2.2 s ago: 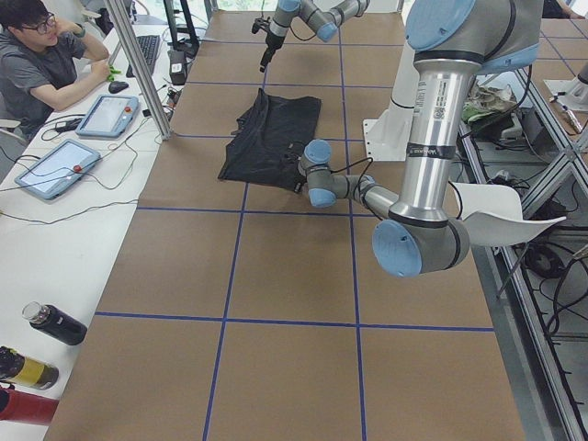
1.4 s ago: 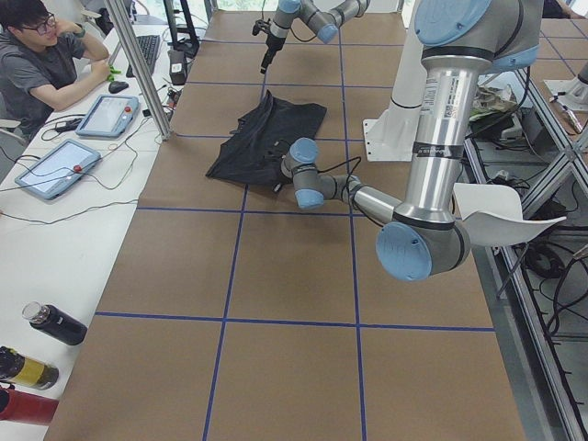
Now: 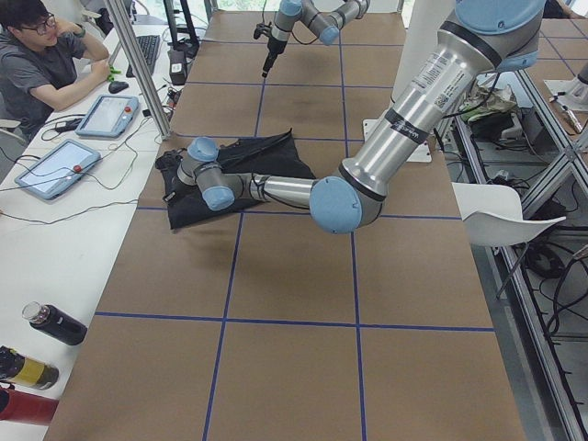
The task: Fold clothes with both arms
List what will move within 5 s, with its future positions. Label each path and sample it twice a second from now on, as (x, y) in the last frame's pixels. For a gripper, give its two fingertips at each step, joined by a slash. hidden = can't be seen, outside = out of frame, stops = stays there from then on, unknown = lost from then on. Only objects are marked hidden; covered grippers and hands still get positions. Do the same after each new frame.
black garment: (233, 177) (234, 177) (235, 177) (235, 177) (235, 177) (235, 177) (239, 174) (243, 172) (251, 167) (263, 161) (264, 161)
robot's left gripper: (166, 206)/(177, 199) (170, 207)/(189, 193) stops
robot's right gripper: (262, 79)/(267, 69) (245, 105)/(252, 96) (243, 127)/(250, 119) (248, 138)/(253, 132) (251, 142)/(256, 136) (253, 143)/(257, 137) (255, 143)/(256, 141) (257, 141)/(257, 141) (277, 129)/(277, 128) (291, 129)/(291, 129) (287, 124)/(288, 121)

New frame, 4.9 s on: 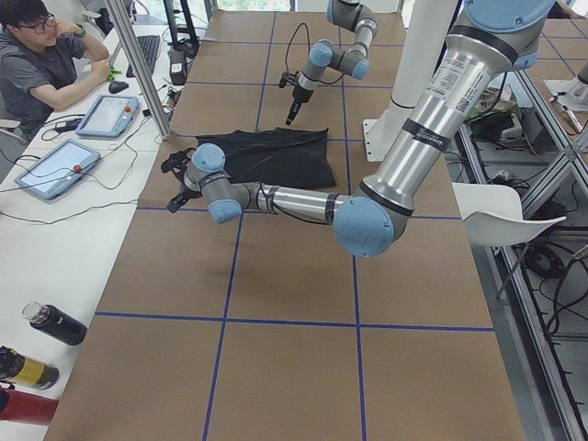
black garment: (264, 161) (264, 161) (264, 161) (264, 161) (264, 161) (264, 161) (264, 160) (264, 160) (268, 157) (273, 153) (274, 152)
robot's right gripper: (288, 125)/(289, 123) (286, 118)/(289, 107) (283, 136)/(283, 122) (287, 146)/(285, 132) (295, 141)/(293, 131) (303, 145)/(301, 136) (303, 140)/(303, 140) (303, 135)/(303, 135) (310, 113)/(310, 113) (312, 111)/(310, 105) (291, 109)/(289, 94)

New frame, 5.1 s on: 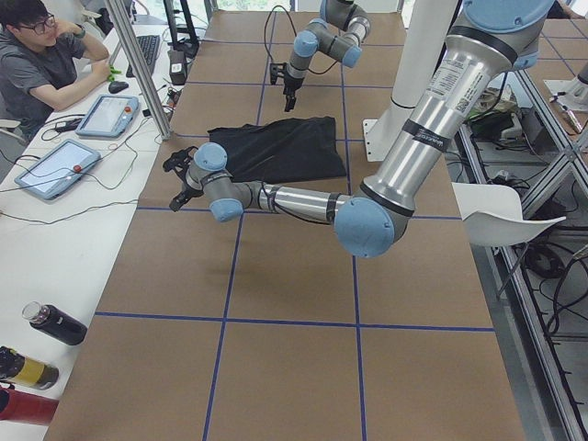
robot's left gripper: (176, 208)/(195, 192) (176, 206)/(195, 190) (177, 206)/(195, 191) (177, 206)/(196, 191) (177, 206)/(196, 191) (178, 206)/(196, 191) (178, 205)/(197, 190) (179, 205)/(198, 190) (181, 198)/(199, 181) (215, 177)/(227, 157) (274, 163)/(281, 142)
robot's right gripper: (286, 110)/(284, 95) (259, 122)/(259, 106) (251, 126)/(251, 110) (254, 130)/(254, 113) (256, 133)/(256, 116) (257, 133)/(257, 116) (252, 127)/(252, 110) (249, 116)/(249, 99) (245, 105)/(245, 89) (260, 91)/(260, 77) (281, 86)/(281, 75)

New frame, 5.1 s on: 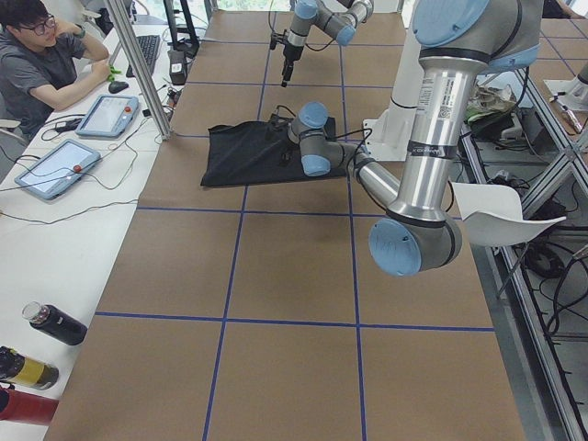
robot's left gripper: (283, 162)/(288, 141) (316, 167)/(318, 148) (329, 177)/(330, 159) (332, 180)/(334, 163) (337, 178)/(338, 162) (339, 177)/(341, 164) (339, 177)/(341, 166) (340, 174)/(340, 169) stops
robot's right gripper: (284, 87)/(284, 76) (290, 92)/(290, 82) (291, 92)/(291, 82) (291, 92)/(291, 82) (291, 92)/(291, 82) (291, 93)/(291, 83) (292, 93)/(292, 83) (292, 94)/(292, 84) (294, 96)/(294, 86) (294, 110)/(296, 100) (286, 120)/(289, 110)

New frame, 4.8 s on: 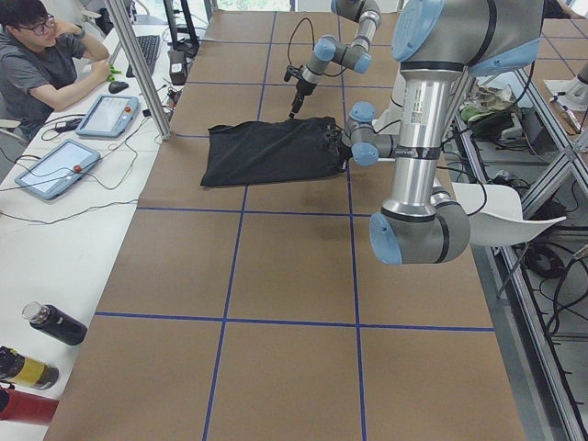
black garment: (274, 152) (274, 152) (274, 152) (274, 151) (276, 149) (281, 144) (278, 142) (275, 139) (271, 138) (265, 139) (256, 140)
robot's left gripper: (338, 170)/(338, 169) (338, 170)/(338, 169) (338, 170)/(338, 169) (338, 170)/(338, 169) (338, 168)/(338, 167) (341, 149)/(341, 149) (343, 128)/(343, 128) (313, 119)/(313, 118) (280, 114)/(281, 113) (254, 115)/(254, 115) (229, 127)/(229, 127)
robot's right gripper: (289, 117)/(291, 107) (284, 125)/(286, 116) (283, 126)/(284, 120) (283, 124)/(284, 123) (286, 121)/(287, 120) (305, 115)/(305, 114) (311, 112)/(311, 111) (301, 107)/(301, 106) (291, 106)/(291, 105) (278, 106)/(278, 105) (266, 110)/(267, 109)

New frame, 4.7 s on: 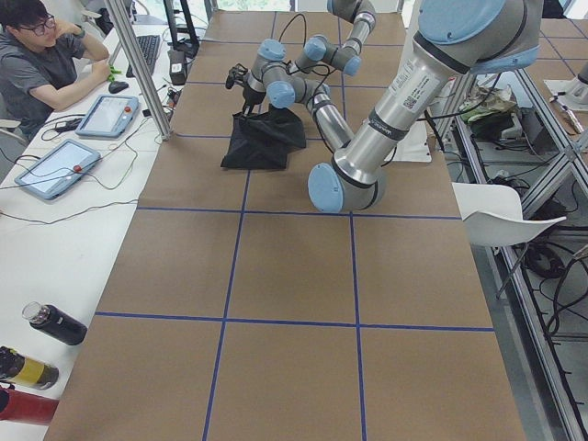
black garment: (263, 139) (252, 141) (248, 141) (247, 141) (246, 141) (246, 141) (246, 141) (244, 139) (242, 136) (239, 133) (238, 132)
robot's left gripper: (245, 119)/(245, 119) (222, 133)/(222, 133) (213, 146)/(213, 146) (205, 149)/(209, 142) (196, 166)/(210, 151) (198, 173)/(212, 159) stops
robot's right gripper: (274, 107)/(274, 106) (264, 110)/(265, 109) (260, 109)/(261, 108) (255, 107)/(257, 101) (253, 107)/(259, 96) (273, 124)/(277, 111) (278, 132)/(282, 121) (266, 119)/(266, 119) (243, 100)/(243, 100) (221, 94)/(221, 94) (211, 96)/(214, 90)

